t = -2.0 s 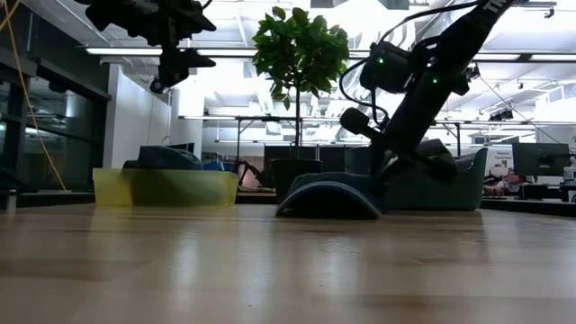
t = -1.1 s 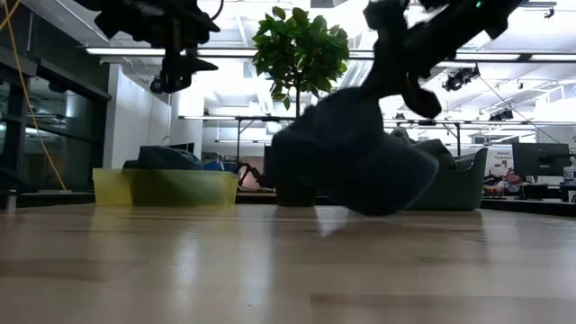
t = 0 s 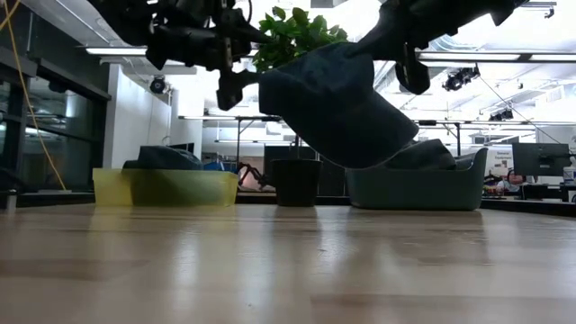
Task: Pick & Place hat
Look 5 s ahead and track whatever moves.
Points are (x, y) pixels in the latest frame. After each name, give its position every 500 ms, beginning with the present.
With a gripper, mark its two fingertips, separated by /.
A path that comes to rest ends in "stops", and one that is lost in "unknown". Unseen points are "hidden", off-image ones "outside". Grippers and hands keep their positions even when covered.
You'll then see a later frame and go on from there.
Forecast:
dark blue baseball cap: (337, 103) (337, 103) (337, 103) (336, 100) (334, 96) (334, 95) (336, 95) (335, 91) (333, 90) (331, 91) (329, 102)
robot's left gripper: (272, 76)/(272, 42) (283, 93)/(286, 61) (294, 79)/(296, 45) (296, 85)/(299, 53) (303, 82)/(303, 46) (317, 81)/(317, 45) (331, 77)/(332, 39) (334, 78)/(335, 51) (335, 66)/(335, 65) stops
robot's right gripper: (347, 55)/(347, 56) (347, 55)/(347, 55) (347, 55)/(347, 55) (347, 50)/(347, 50) (345, 47)/(345, 47) (344, 45)/(344, 45) (341, 44)/(341, 45) (341, 43)/(341, 43) (340, 43)/(340, 43) (340, 37)/(341, 44) (360, 27)/(363, 47)

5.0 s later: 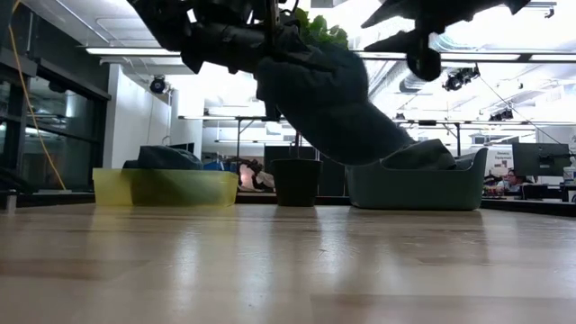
dark blue baseball cap: (329, 102) (300, 88) (225, 86) (204, 100) (188, 117) (193, 140) (194, 152) (187, 161) (177, 169) (172, 177) (172, 178)
robot's left gripper: (333, 68)/(333, 68) (308, 59)/(308, 59) (242, 70)/(242, 69) (205, 77)/(205, 77) (201, 102)/(201, 102) (210, 127)/(210, 127) (207, 141)/(207, 141) (194, 149)/(194, 149) (178, 168)/(178, 168) (170, 181)/(170, 181) (170, 183)/(172, 183)
robot's right gripper: (360, 27)/(363, 47) (390, 29)/(393, 48) (391, 34)/(395, 53) (390, 37)/(395, 54) stops

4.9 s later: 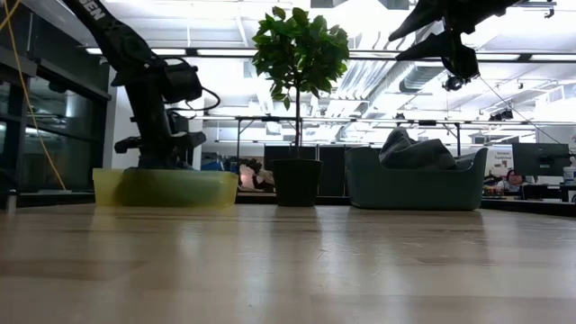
dark blue baseball cap: (171, 179) (176, 173) (182, 167) (181, 165) (180, 162) (180, 162) (181, 165) (181, 168) stops
robot's left gripper: (170, 184)/(171, 184) (175, 176)/(188, 176) (176, 165)/(191, 165) (172, 157)/(187, 157) (160, 132)/(175, 133) (155, 118)/(155, 118) (191, 132)/(191, 132) (193, 150)/(193, 150) (176, 181)/(176, 181) (184, 170)/(184, 170) (186, 151)/(186, 151)

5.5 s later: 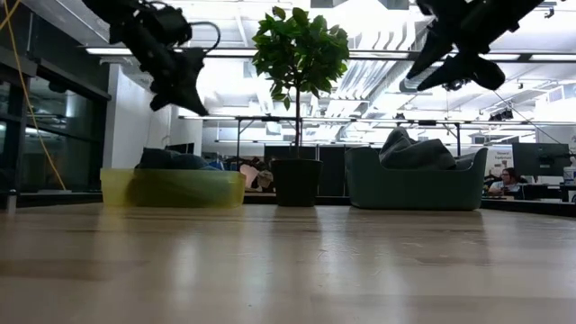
gray fabric hat: (418, 160) (418, 160) (418, 160) (418, 161) (422, 167) (427, 171) (426, 167) stops
robot's left gripper: (204, 115)/(204, 115) (215, 86)/(215, 86) (197, 77)/(197, 77) (176, 79)/(176, 79) (175, 77)/(175, 77) (175, 77)/(175, 77) (175, 77)/(175, 77) (169, 65)/(169, 65) (141, 79)/(141, 79) (135, 93)/(135, 93) (149, 92)/(149, 92)
robot's right gripper: (407, 77)/(416, 88) (407, 97)/(407, 97) (393, 117)/(393, 117) (386, 127)/(386, 127) (401, 160)/(401, 160) (420, 188)/(420, 188) (411, 151)/(411, 151) (399, 92)/(399, 92) (385, 65)/(385, 65) (362, 43)/(362, 43) (378, 51)/(378, 51)

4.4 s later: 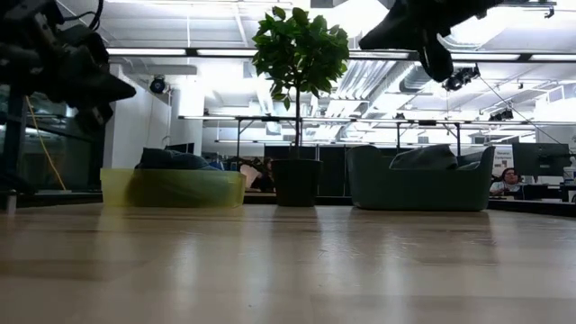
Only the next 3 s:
robot's left gripper: (134, 94)/(134, 94) (148, 92)/(148, 92) stops
robot's right gripper: (360, 46)/(360, 46) (374, 50)/(374, 50) (420, 49)/(420, 49) (439, 66)/(439, 66) (450, 82)/(450, 82) stops

